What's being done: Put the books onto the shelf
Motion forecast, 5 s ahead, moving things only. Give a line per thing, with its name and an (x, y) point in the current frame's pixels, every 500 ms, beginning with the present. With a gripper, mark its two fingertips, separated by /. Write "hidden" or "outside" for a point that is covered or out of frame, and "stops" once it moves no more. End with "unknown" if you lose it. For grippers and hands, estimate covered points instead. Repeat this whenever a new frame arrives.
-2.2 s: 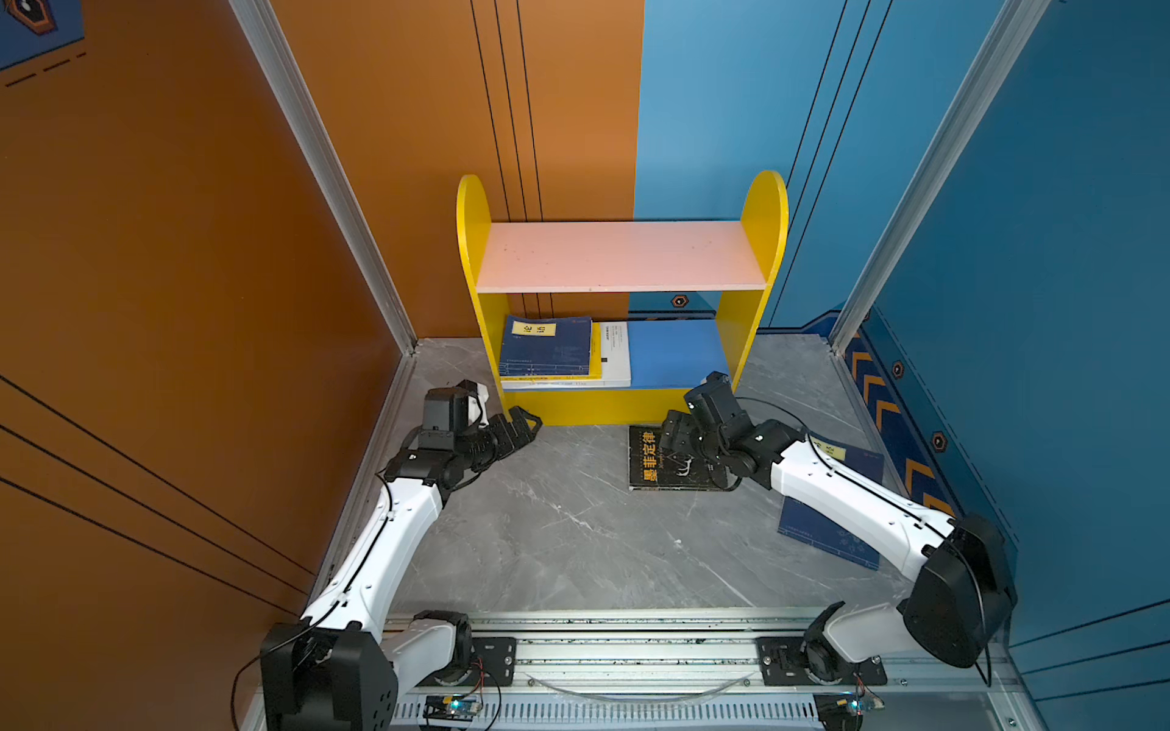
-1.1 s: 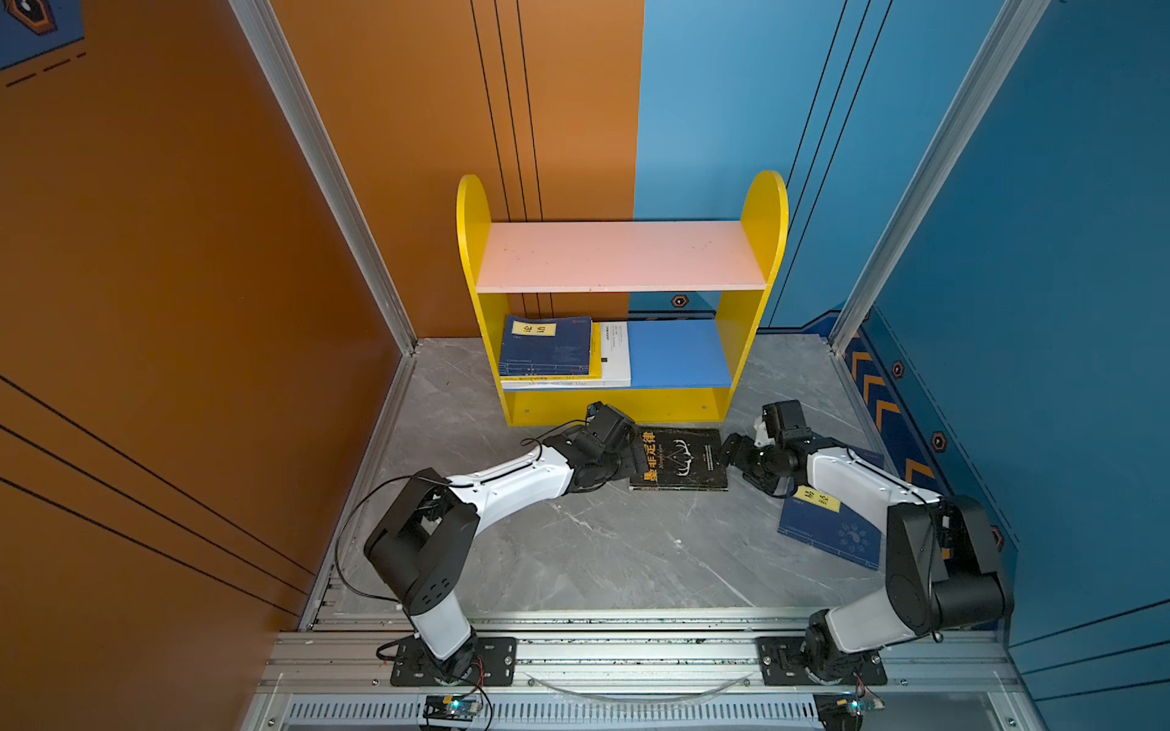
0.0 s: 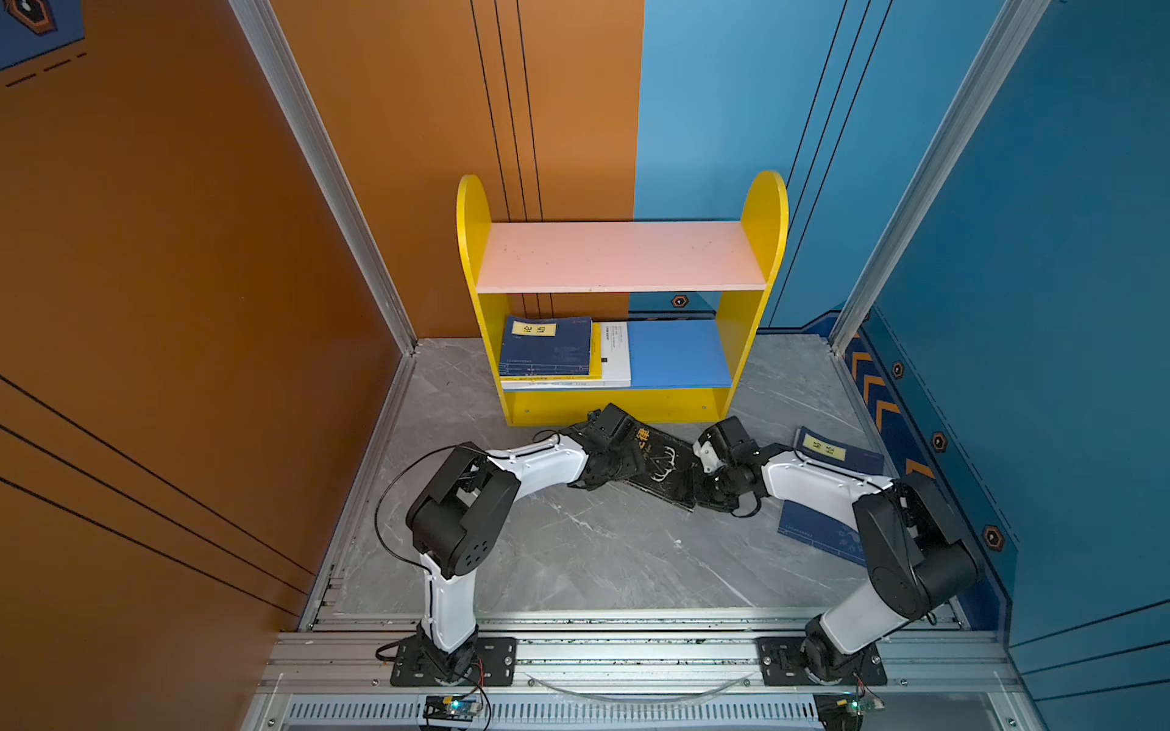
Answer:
black book with gold title: (658, 464) (650, 470) (653, 470) (645, 471) (642, 471) (628, 472) (626, 476) (627, 477) (624, 461) (622, 444) (617, 384)
robot's left gripper: (607, 477)/(642, 464) (601, 478)/(636, 465) (609, 495)/(642, 477) (615, 493)/(642, 470) (617, 490)/(639, 470) (623, 502)/(638, 488) (624, 503)/(634, 494) (626, 505)/(630, 501) (628, 510)/(633, 507) (615, 483)/(621, 481) (620, 409)/(627, 409)
robot's right gripper: (673, 498)/(697, 503) (672, 453)/(700, 458) (667, 453)/(693, 456) (658, 463)/(674, 464) (657, 466)/(670, 466) (645, 472)/(659, 471) (643, 477)/(657, 476) (642, 482)/(657, 481) (649, 452)/(677, 454) (710, 393)/(740, 407) (712, 351)/(728, 373)

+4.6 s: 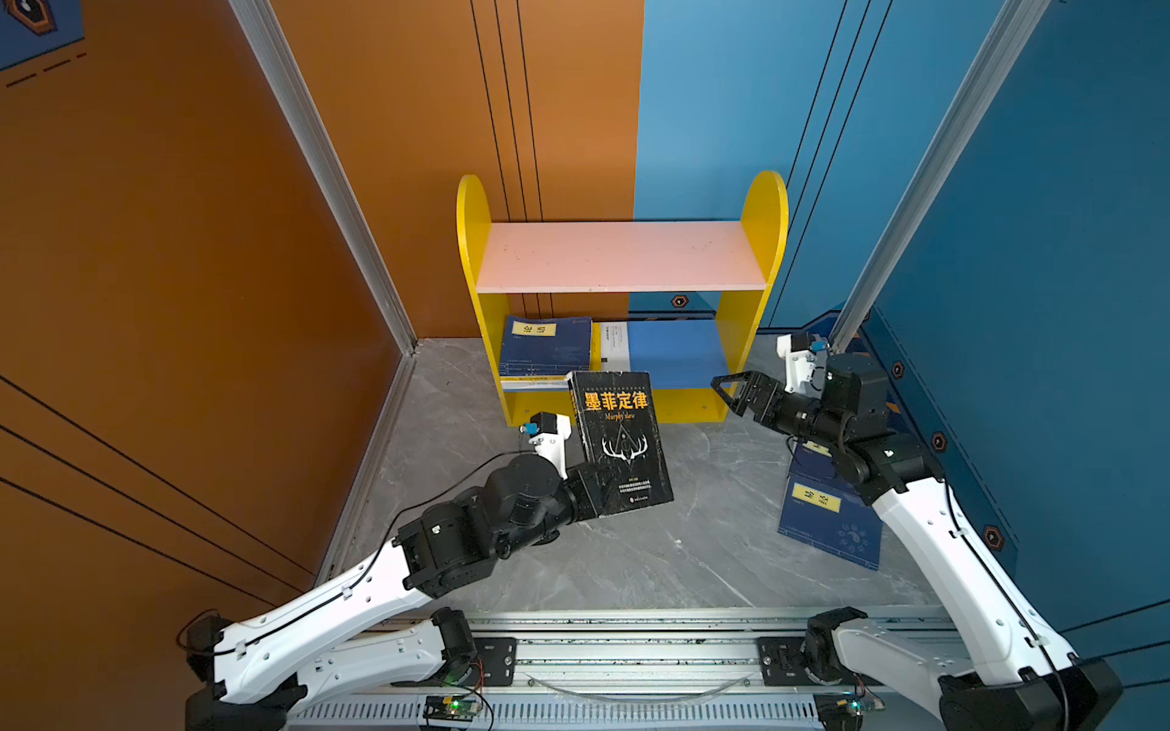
black book with gold title: (622, 440) (616, 370) (611, 299) (611, 269) (613, 267) (605, 269) (606, 272) (617, 275) (613, 276) (606, 275) (587, 259)
robot's left gripper: (613, 473)/(619, 471) (624, 385)/(630, 384) (619, 320)/(624, 317) (621, 300)/(626, 296) (624, 301)/(628, 297) (621, 303)/(625, 298) (610, 315)/(621, 301) (540, 331)/(550, 311) (552, 335)/(561, 317) (561, 322)/(564, 311) (548, 294)/(549, 288)
robot's right gripper: (713, 382)/(741, 396) (712, 345)/(725, 369) (697, 319)/(699, 340) (673, 316)/(673, 341) (652, 313)/(650, 328) (648, 305)/(647, 311) (647, 300)/(646, 305) (666, 292)/(665, 297) (666, 295)/(665, 300) (663, 296)/(662, 301) (644, 259)/(644, 269)

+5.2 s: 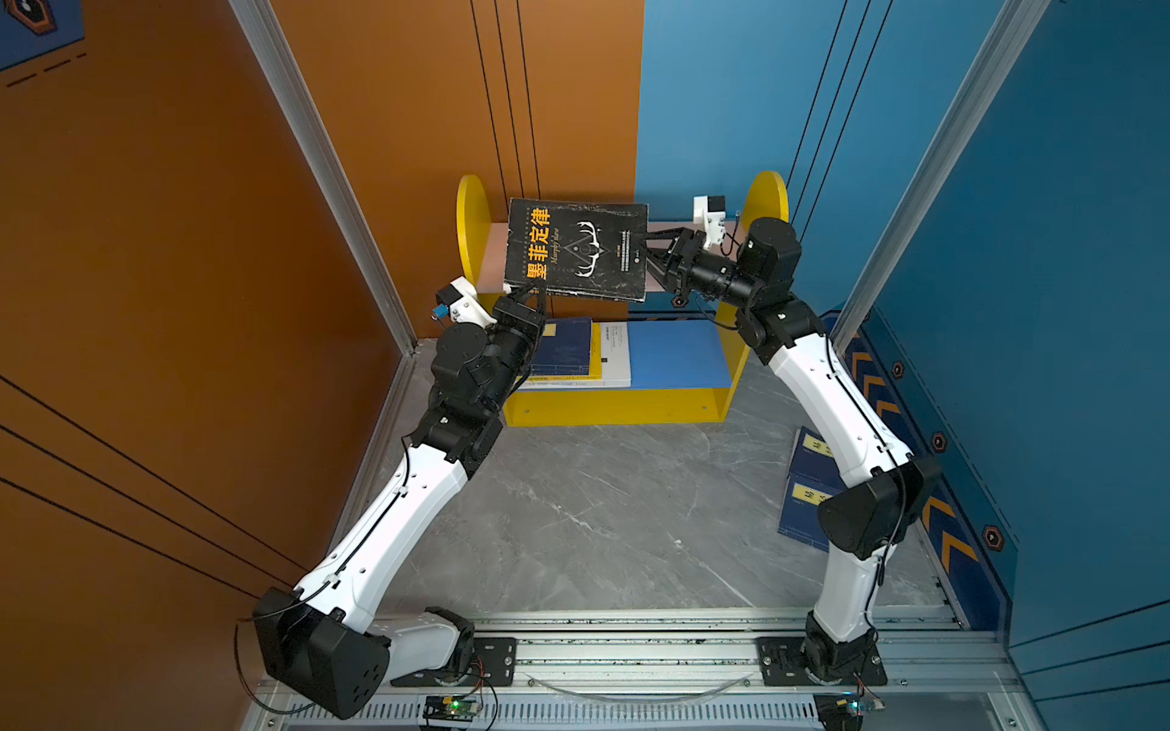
black book with gold title: (576, 249) (545, 256) stops
robot's left gripper: (539, 286)/(540, 280) (512, 283)/(512, 277) (510, 280)/(510, 273) (471, 312)/(478, 271) (439, 326)/(468, 298) (447, 317)/(480, 297) (450, 298)/(480, 282) (450, 297)/(480, 282) (453, 298)/(484, 286) stops
robot's right gripper: (634, 238)/(636, 251) (620, 239)/(630, 252) (595, 262)/(608, 272) (583, 269)/(602, 277) (580, 293)/(609, 288) (582, 298)/(612, 292) (576, 299)/(607, 294) (573, 307)/(610, 303) (580, 291)/(619, 289) (577, 291)/(612, 290) (580, 281)/(607, 282)

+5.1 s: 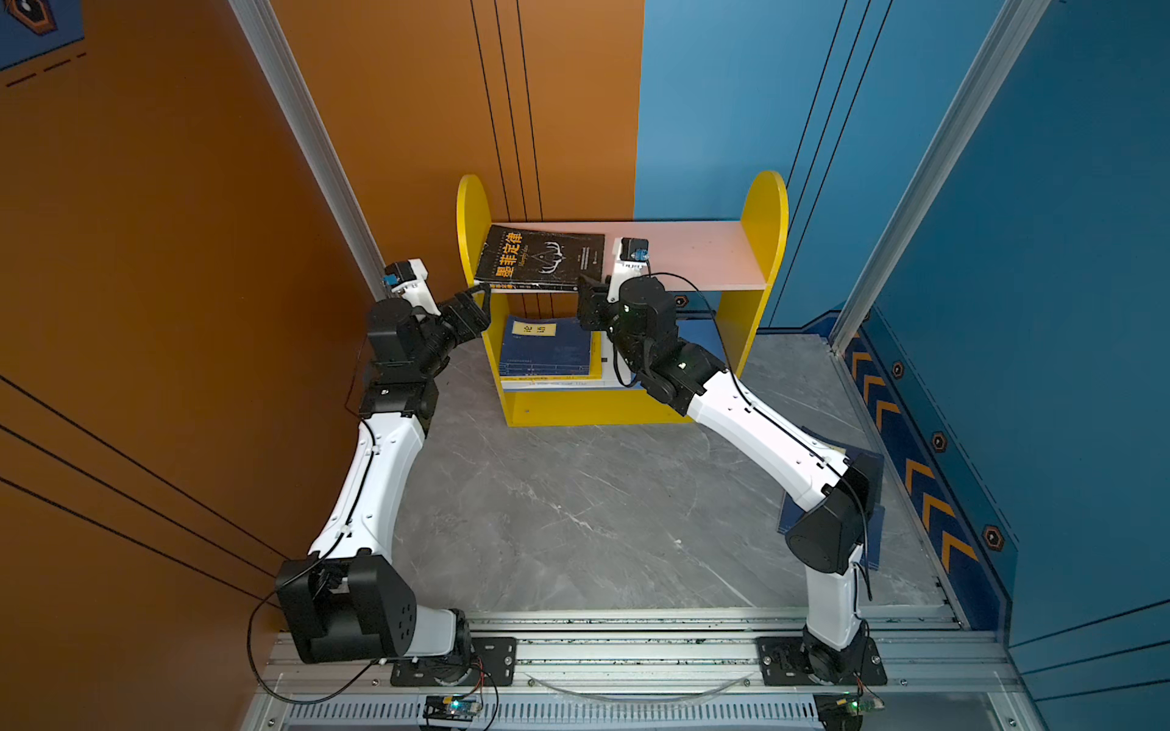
robot's right gripper: (581, 278)/(607, 279) (580, 275)/(613, 276) (585, 289)/(620, 289) (588, 290)/(619, 291) (587, 284)/(612, 285) (591, 271)/(613, 272) (589, 275)/(624, 277) (592, 278)/(626, 279) (593, 281)/(631, 282) (592, 299)/(633, 297) (593, 297)/(630, 296)

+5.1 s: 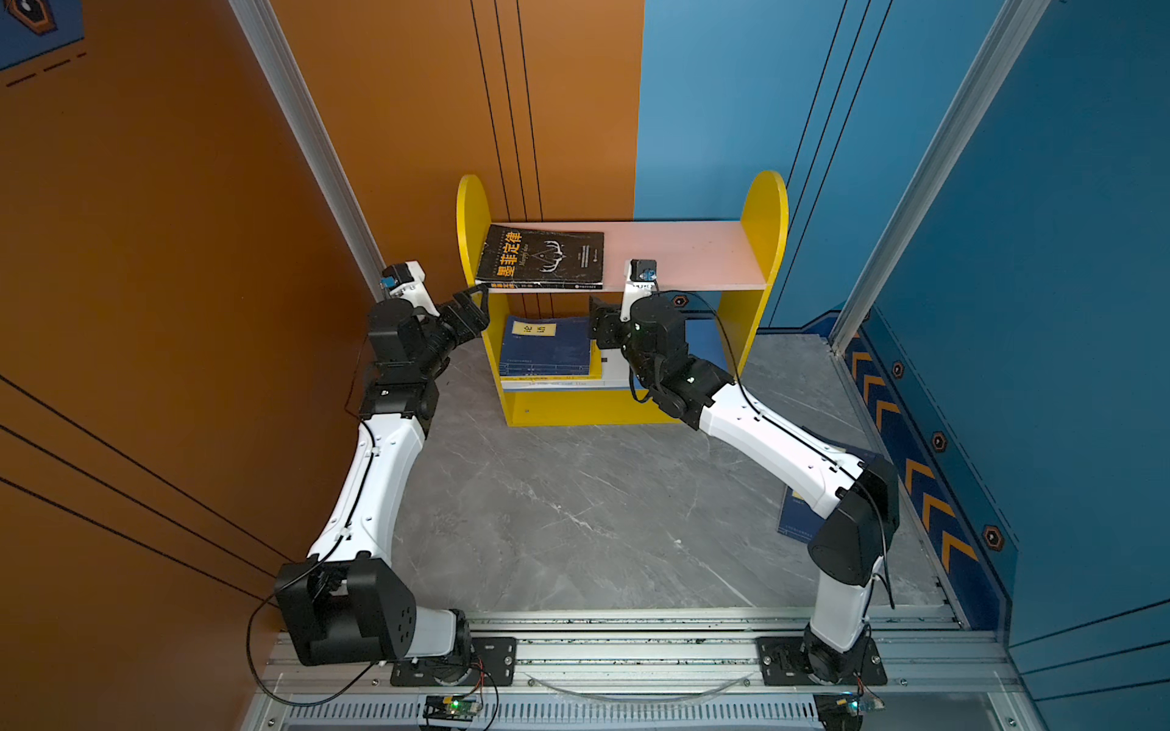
robot's left gripper: (457, 303)/(486, 288) (457, 303)/(486, 288) (454, 301)/(484, 287) (454, 302)/(483, 287) (454, 302)/(483, 287) (454, 302)/(483, 287) (456, 304)/(484, 289) (454, 304)/(483, 289) (440, 300)/(473, 285) (447, 328)/(480, 314) (530, 373)/(563, 364)
robot's right gripper: (592, 298)/(630, 297) (589, 298)/(629, 297) (588, 290)/(629, 289) (582, 282)/(618, 281) (586, 283)/(617, 282) (586, 281)/(612, 280) (585, 277)/(610, 276) (583, 277)/(611, 276) (583, 286)/(627, 283) (625, 299)/(673, 301) (717, 328)/(762, 344)

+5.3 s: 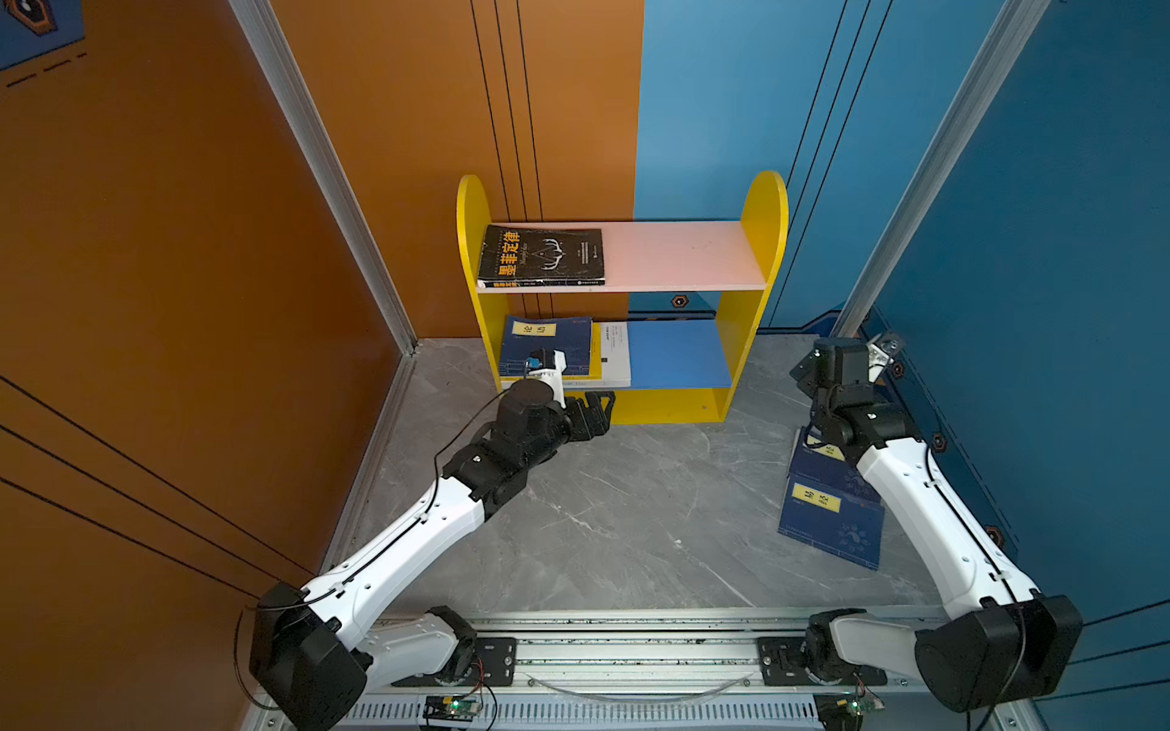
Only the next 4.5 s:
blue book with yellow label: (832, 521) (832, 521) (829, 521) (806, 521) (740, 524) (740, 524) (743, 524) (736, 522) (713, 514) (698, 506)
robot's left gripper: (577, 401)/(614, 396) (603, 425)/(644, 424) (610, 440)/(655, 439) (645, 458)/(688, 460) (656, 474)/(697, 476) (661, 493)/(702, 487) (684, 523)/(719, 502) (692, 537)/(720, 508) (675, 512)/(705, 488) (638, 507)/(672, 489)
robot's right gripper: (817, 359)/(859, 393) (862, 453)/(896, 494) (850, 494)/(881, 534) (830, 498)/(855, 540) (768, 501)/(789, 547) (772, 458)/(805, 492) (748, 479)/(785, 504) (740, 495)/(776, 515) (705, 509)/(738, 523) (698, 485)/(730, 499)

